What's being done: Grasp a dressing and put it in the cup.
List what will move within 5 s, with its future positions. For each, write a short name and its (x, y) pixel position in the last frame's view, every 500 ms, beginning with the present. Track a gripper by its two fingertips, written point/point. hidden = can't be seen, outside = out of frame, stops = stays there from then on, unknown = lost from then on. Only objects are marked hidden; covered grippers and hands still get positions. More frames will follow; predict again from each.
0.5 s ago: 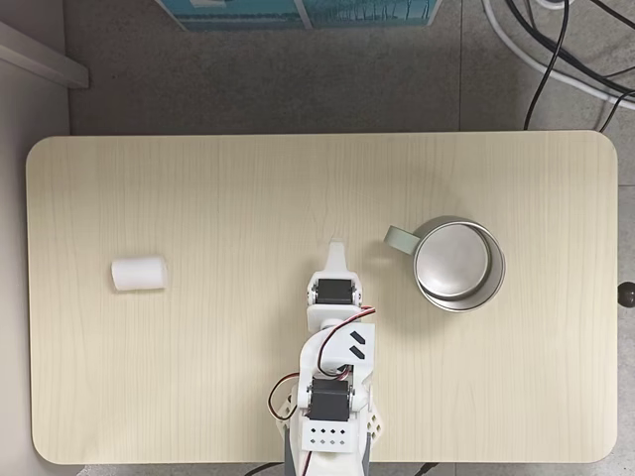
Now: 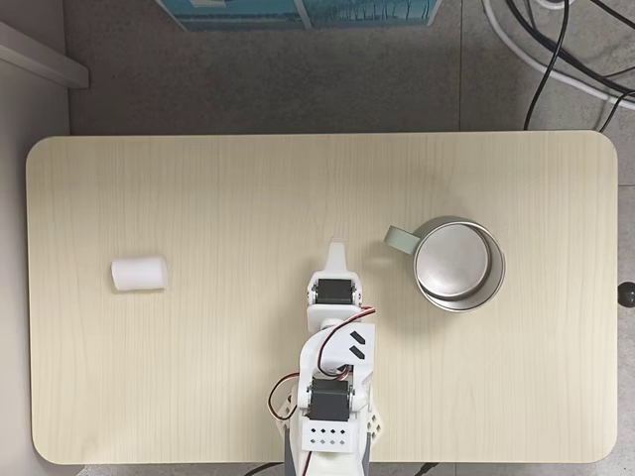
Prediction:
white robot gripper: (337, 239)/(337, 244) (292, 234)/(293, 240) (247, 229)/(249, 235) (204, 228)/(209, 237) (175, 240)/(187, 261) (145, 253)/(165, 286) (134, 262)/(154, 296) (136, 269)/(152, 296) (140, 269)/(155, 292) (223, 234)/(231, 258) (396, 212)/(388, 236)

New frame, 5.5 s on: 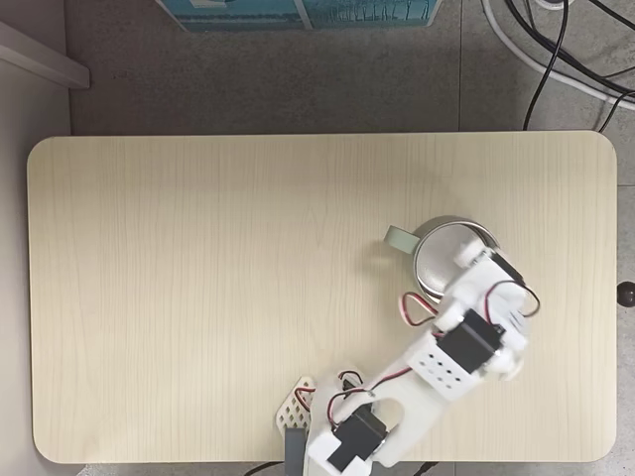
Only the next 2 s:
white robot gripper: (480, 270)/(464, 288) (485, 281)/(467, 297) (467, 263)/(451, 282) (472, 260)/(447, 287) (473, 259)/(447, 289)

